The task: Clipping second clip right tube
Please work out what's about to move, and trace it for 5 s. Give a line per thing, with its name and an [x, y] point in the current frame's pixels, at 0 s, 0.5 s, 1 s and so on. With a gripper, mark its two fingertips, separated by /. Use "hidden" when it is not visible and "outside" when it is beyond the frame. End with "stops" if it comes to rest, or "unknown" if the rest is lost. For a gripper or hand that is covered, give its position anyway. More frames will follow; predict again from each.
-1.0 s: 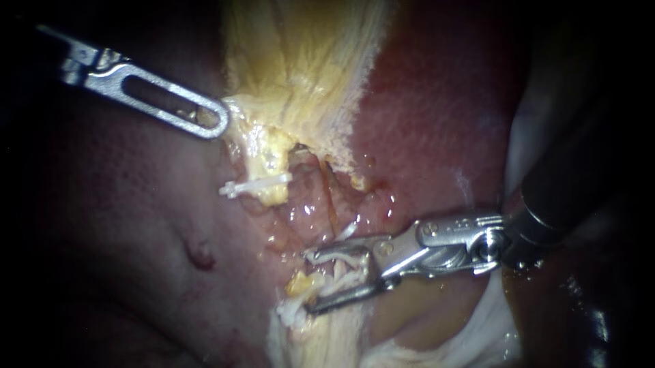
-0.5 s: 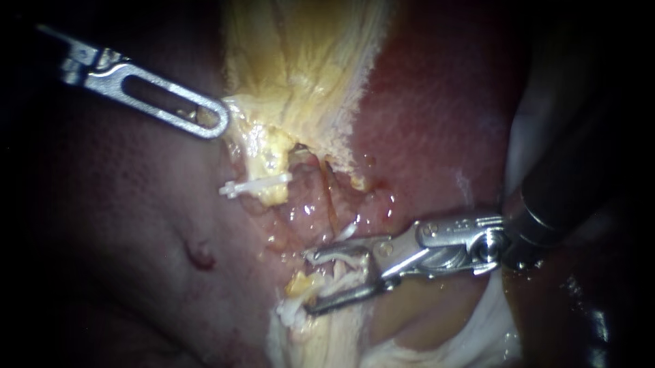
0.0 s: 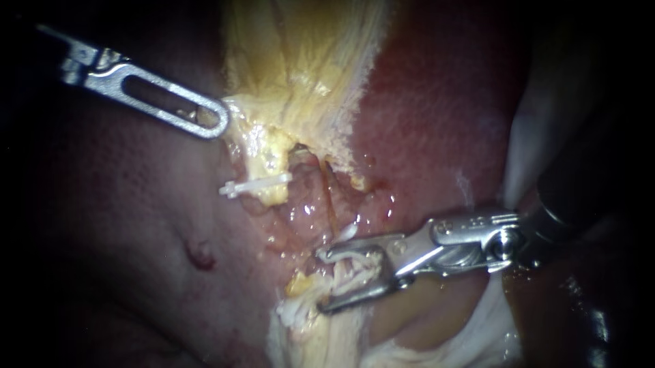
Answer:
white open surgical clip: [353, 270] [374, 261] [371, 248] [369, 236] [366, 224] [353, 226] [339, 238] [328, 251] [328, 264] stops
white closed surgical clip: [337, 249] [332, 249] [331, 251] [331, 253] [331, 255] [328, 255] [325, 259] [324, 263] [325, 269] stops
right gripper: [318, 254]/[321, 310] [341, 244]/[345, 298] [339, 231]/[341, 285] [337, 218]/[338, 272] [336, 205]/[335, 259] [323, 210]/[321, 262] [309, 223]/[306, 275] [295, 234]/[298, 288] [294, 247]/[301, 301] [292, 252]/[301, 305] [292, 257]/[300, 293]

